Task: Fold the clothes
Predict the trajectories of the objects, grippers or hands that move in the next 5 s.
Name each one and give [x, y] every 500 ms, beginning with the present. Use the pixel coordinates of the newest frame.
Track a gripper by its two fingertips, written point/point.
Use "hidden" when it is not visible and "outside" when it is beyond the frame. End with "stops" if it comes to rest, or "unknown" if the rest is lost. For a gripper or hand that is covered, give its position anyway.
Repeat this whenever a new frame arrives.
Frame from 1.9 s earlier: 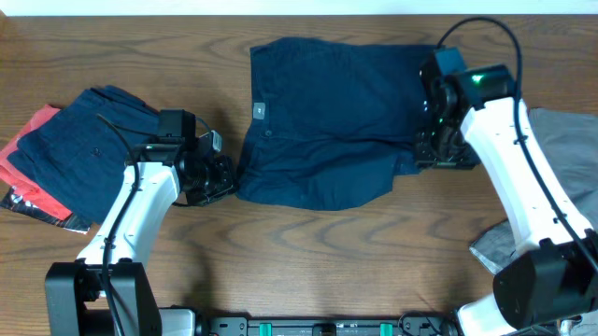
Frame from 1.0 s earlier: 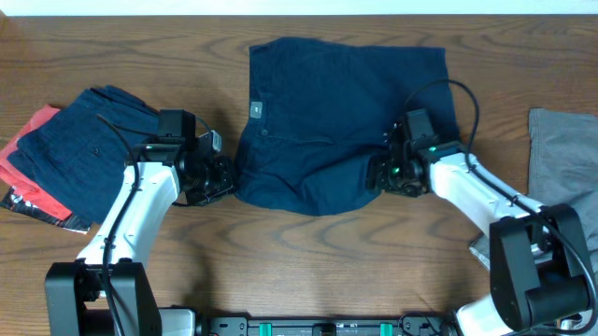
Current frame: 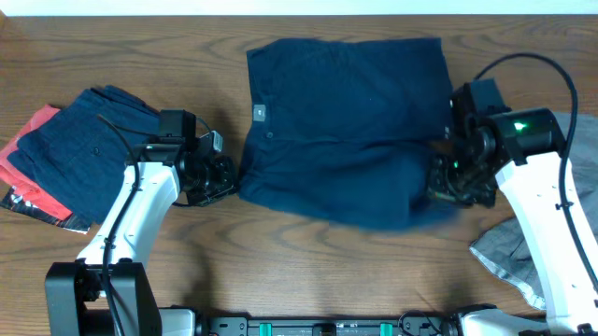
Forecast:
navy blue shorts: [347, 133] [350, 145] [349, 153] [347, 154] [347, 154] [346, 153] [343, 157] [333, 150] [328, 154] [329, 148] [321, 147]
robot's left gripper: [237, 188]/[238, 188] [236, 189]/[237, 188] [236, 199]/[237, 199] [233, 207]/[234, 207] [234, 208]/[234, 208] [234, 209]/[234, 209] [233, 215]/[234, 215] [227, 217]/[228, 216] [219, 215]/[220, 215] [201, 159]/[202, 158] [198, 139]/[205, 133]
robot's right gripper: [436, 200]/[441, 201] [425, 217]/[451, 223] [412, 264]/[436, 276] [409, 264]/[428, 280] [415, 269]/[431, 288] [421, 256]/[435, 278] [433, 258]/[433, 258] [472, 212]/[472, 212] [490, 157]/[490, 157] [436, 68]/[436, 68] [390, 65]/[398, 66]

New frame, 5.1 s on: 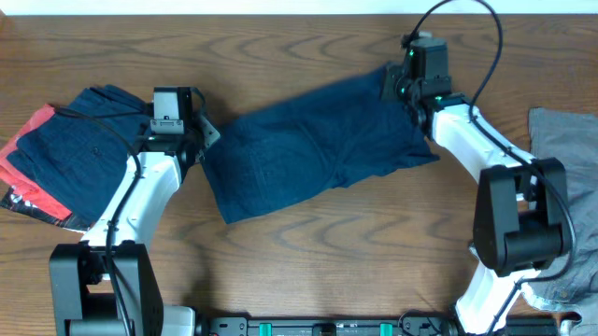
navy blue shorts: [319, 147] [317, 143] [321, 145] [325, 148] [328, 151] [329, 157] [330, 162] [311, 180] [292, 197] [295, 192] [296, 190]
robot's left gripper: [190, 139]/[210, 121] [196, 130]/[219, 110] [222, 175]/[247, 158] [217, 195]/[253, 175] [209, 183]/[243, 161] [223, 179]/[241, 168] [232, 196]/[233, 196] [217, 177]/[219, 177] [220, 156]/[221, 156] [227, 159]/[227, 158] [227, 159]/[228, 158]
robot's right gripper: [386, 74]/[397, 75] [388, 101]/[395, 102] [401, 170]/[401, 170] [441, 186]/[441, 186] [444, 160]/[446, 161] [432, 140]/[439, 141] [402, 133]/[403, 133] [329, 175]/[329, 175] [260, 218]/[260, 218] [336, 172]/[336, 172] [377, 194]/[377, 194]

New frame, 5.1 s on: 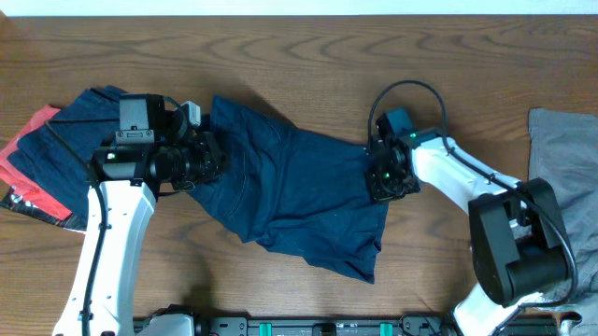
navy blue shorts: [296, 190] [311, 196] [319, 204] [322, 210] [324, 211] [323, 214] [321, 227] [321, 228] [321, 236] [318, 231] [326, 210]
robot's left gripper: [227, 159]/[228, 158] [273, 163]/[274, 162] [336, 185]/[337, 184] [341, 186]/[353, 183] [291, 161]/[305, 158] [281, 203]/[294, 200] [289, 226]/[294, 225] [267, 157]/[296, 153] [258, 184]/[286, 181] [235, 236]/[266, 232] [245, 234]/[275, 229]
robot's right gripper: [376, 196]/[376, 196] [368, 196]/[368, 196] [362, 203]/[363, 203] [373, 210]/[373, 210] [402, 143]/[405, 143] [347, 233]/[349, 232] [378, 223]/[381, 223] [367, 164]/[371, 164] [331, 238]/[337, 237] [346, 272]/[351, 272] [367, 182]/[373, 182]

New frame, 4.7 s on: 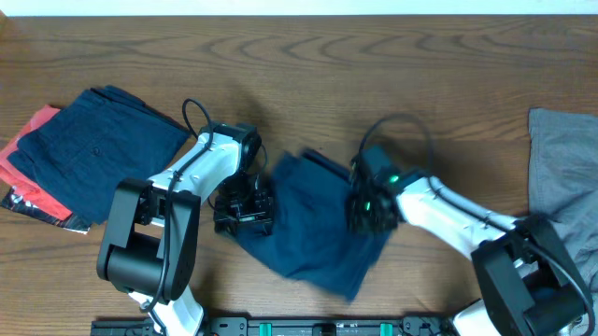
navy blue shorts: [317, 222] [333, 203] [333, 203] [339, 203] [339, 190] [171, 121] [116, 132] [109, 141] [106, 143] stops
robot's left gripper: [237, 239]/[268, 235] [246, 211]/[280, 205] [261, 179]/[297, 172] [299, 187]/[324, 183] [297, 168]/[298, 168] [127, 110]/[128, 110] [49, 137]/[52, 135] [32, 156]/[67, 120] [145, 106]/[186, 90] [227, 177]/[270, 178] [184, 162]/[237, 167]
robot's right gripper: [349, 224]/[354, 224] [369, 174]/[376, 174] [372, 178]/[379, 178] [373, 179]/[379, 178] [388, 183]/[390, 183] [415, 170]/[419, 170] [416, 173]/[420, 173] [414, 173]/[422, 174] [378, 155]/[422, 159] [415, 159]/[456, 177] [441, 177]/[487, 195]

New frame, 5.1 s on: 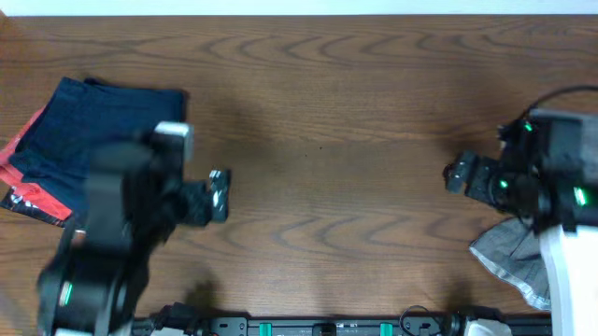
robot's left gripper: [170, 171]/[226, 177] [144, 212]/[205, 221] [144, 212]/[205, 221] [144, 212]/[205, 221] [144, 212]/[205, 220] [144, 212]/[205, 220] [144, 212]/[205, 220] [144, 212]/[205, 220] [135, 223]/[197, 227] [151, 218]/[204, 216] [159, 186]/[209, 185]
robot's right gripper: [449, 170]/[497, 187] [469, 203]/[522, 219] [466, 210]/[519, 226] [468, 199]/[523, 211] [423, 187]/[478, 173] [412, 195]/[463, 182] [416, 194]/[468, 183] stops

